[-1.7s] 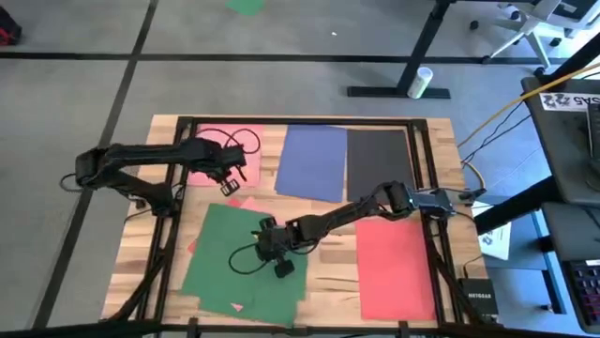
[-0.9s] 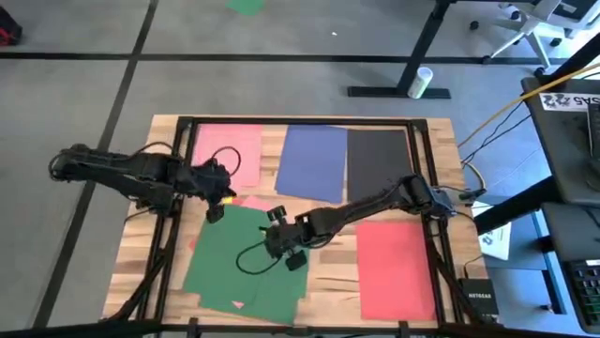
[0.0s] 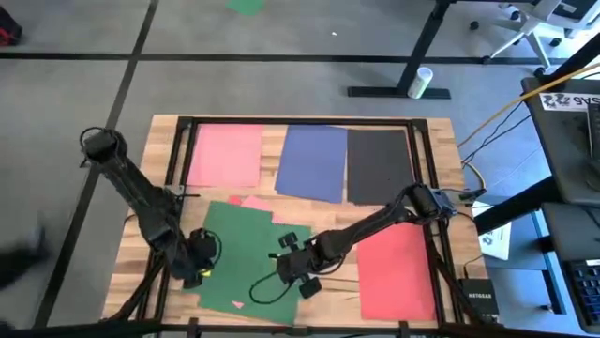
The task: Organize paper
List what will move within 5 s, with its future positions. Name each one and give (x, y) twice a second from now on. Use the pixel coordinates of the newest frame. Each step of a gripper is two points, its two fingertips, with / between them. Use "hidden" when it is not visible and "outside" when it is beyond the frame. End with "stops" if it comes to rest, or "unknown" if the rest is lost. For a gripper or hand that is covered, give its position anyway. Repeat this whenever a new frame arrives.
pink paper sheet: (247, 251) (252, 248) (255, 245) (256, 244) stops
green paper sheet: (231, 252) (237, 252) (241, 249) (242, 247) (242, 247) (243, 247) (248, 247) (259, 245) (269, 244) stops
green paper sheet: (270, 270) (277, 264) (281, 257) (282, 254) (283, 254) (284, 255) (285, 255) (283, 251) (281, 247) stops
green paper sheet: (252, 282) (262, 278) (268, 272) (270, 269) stops
left gripper: (208, 258)/(204, 262) (216, 266)/(213, 269) (222, 267)/(219, 270) (224, 266)/(221, 269) (224, 266)/(222, 269) (226, 266)/(223, 269) (227, 267)/(225, 270) (225, 274)/(222, 277) (222, 281)/(220, 284) (220, 285)/(218, 288) (218, 287)/(216, 290)
right gripper: (279, 266)/(282, 271) (277, 268)/(280, 273) (276, 271)/(278, 277) (274, 278)/(277, 283) (272, 280)/(276, 286) (271, 280)/(274, 285) (271, 278)/(275, 284) (280, 276)/(285, 283) (290, 273)/(296, 282) (286, 269)/(292, 279) (274, 264)/(278, 275)

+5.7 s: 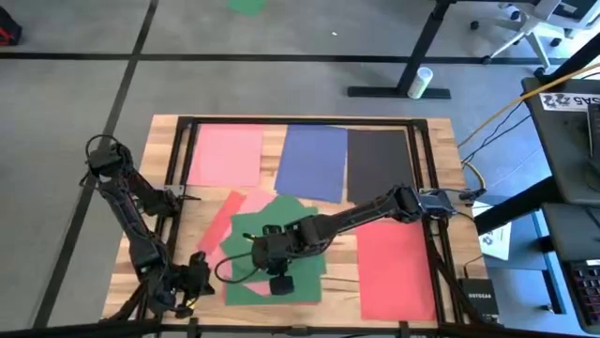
left gripper: (215, 290)/(213, 293) (223, 281)/(221, 284) (230, 266)/(228, 269) (231, 263)/(229, 266) (226, 274)/(224, 276) (225, 276)/(223, 279) (225, 276)/(223, 279) (225, 276)/(223, 279) (225, 276)/(223, 279) (221, 280)/(219, 283) (215, 286)/(213, 288)
right gripper: (257, 256)/(260, 269) (268, 266)/(274, 277) (269, 279)/(274, 290) (263, 288)/(269, 297) (262, 290)/(267, 298) (261, 292)/(264, 296) (260, 291)/(263, 295) (258, 290)/(261, 294) (258, 290)/(261, 294) (256, 293)/(260, 298) (255, 296)/(259, 302)

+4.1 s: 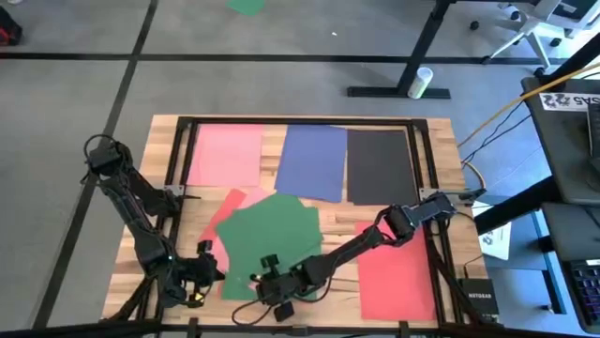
pink paper sheet: (259, 240) (255, 245) (252, 250) (250, 253) (250, 253) (251, 253) (252, 253) (254, 252) (262, 247) stops
left gripper: (225, 276)/(223, 279) (220, 281)/(218, 284) (214, 287)/(212, 290) (212, 290)/(210, 293) (220, 286)/(218, 289) (229, 283)/(227, 285) (235, 278)/(233, 281) (241, 272)/(239, 275) (245, 265)/(243, 268) stops
right gripper: (258, 290)/(261, 294) (256, 293)/(260, 299) (254, 297)/(259, 303) (253, 300)/(259, 307) (255, 302)/(261, 309) (257, 303)/(262, 311) (256, 302)/(262, 310) (256, 300)/(262, 308) (257, 295)/(262, 303) stops

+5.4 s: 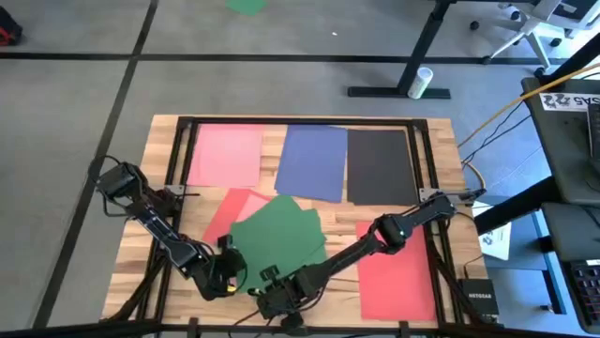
pink paper sheet: (262, 247) (262, 247) (260, 248) (254, 253) (252, 255) (254, 250) (259, 241) (261, 227) (259, 197) (257, 169) (251, 153)
green paper sheet: (273, 244) (272, 244) (266, 244) (264, 243) (262, 238) (261, 231) stops
left gripper: (246, 265)/(244, 268) (246, 267)/(244, 269) (240, 286)/(238, 290) (228, 299)/(227, 303) (223, 304)/(221, 308) (222, 305)/(220, 309) (222, 306)/(220, 309) (218, 311)/(217, 313) (218, 308)/(217, 312) (221, 300)/(220, 304) (222, 299)/(221, 301)
right gripper: (260, 298)/(262, 301) (260, 298)/(262, 301) (261, 299)/(263, 302) (260, 289)/(263, 293) (262, 270)/(265, 274) (265, 251)/(268, 255) (269, 233)/(272, 236) (265, 205)/(268, 209) (261, 174)/(263, 178) (257, 140)/(260, 143) (259, 119)/(262, 122)

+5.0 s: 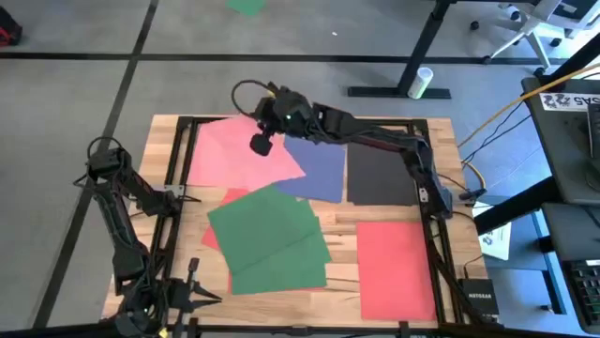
pink paper sheet: (251, 153) (261, 153) (271, 153) (273, 156) (267, 158) (261, 156) (256, 154) (251, 153) (245, 155) stops
right gripper: (259, 119)/(262, 122) (264, 119)/(267, 122) (276, 114)/(278, 116) (276, 118)/(278, 121) (270, 118)/(273, 121) (263, 116)/(266, 119) (256, 114)/(258, 117) (248, 114)/(252, 117) (241, 116)/(247, 122) (246, 151)/(251, 158) (254, 194)/(258, 202)

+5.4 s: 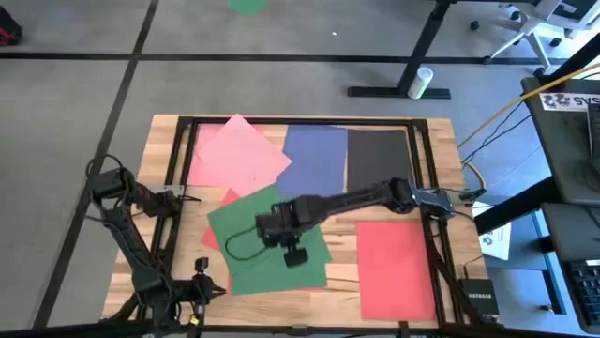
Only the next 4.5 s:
green paper sheet: (260, 226) (260, 226) (260, 226) (260, 226) (260, 226) (260, 226) (260, 226) (260, 233) (258, 242) (255, 251)
green paper sheet: (276, 241) (276, 241) (276, 241) (276, 241) (276, 241) (276, 241) (276, 241) (276, 248) (275, 259) (272, 271)
green paper sheet: (277, 256) (277, 256) (277, 256) (277, 256) (277, 256) (277, 256) (277, 256) (277, 265) (274, 277) (271, 290)
red paper sheet: (254, 236) (254, 236) (254, 236) (254, 236) (254, 236) (254, 236) (254, 236) (254, 241) (252, 249) (250, 257)
left gripper: (226, 290)/(225, 293) (230, 296)/(229, 299) (242, 280)/(241, 283) (252, 253)/(250, 257) (245, 265)/(243, 269) (238, 277)/(236, 281) (244, 272)/(243, 276) (247, 272)/(245, 276) (244, 281)/(242, 285) (240, 293)/(238, 296)
right gripper: (261, 228)/(263, 238) (274, 267)/(279, 275) (287, 285)/(294, 292) (285, 278)/(292, 285) (280, 264)/(286, 272) (275, 251)/(280, 260) (262, 204)/(265, 212) (260, 191)/(262, 198) stops

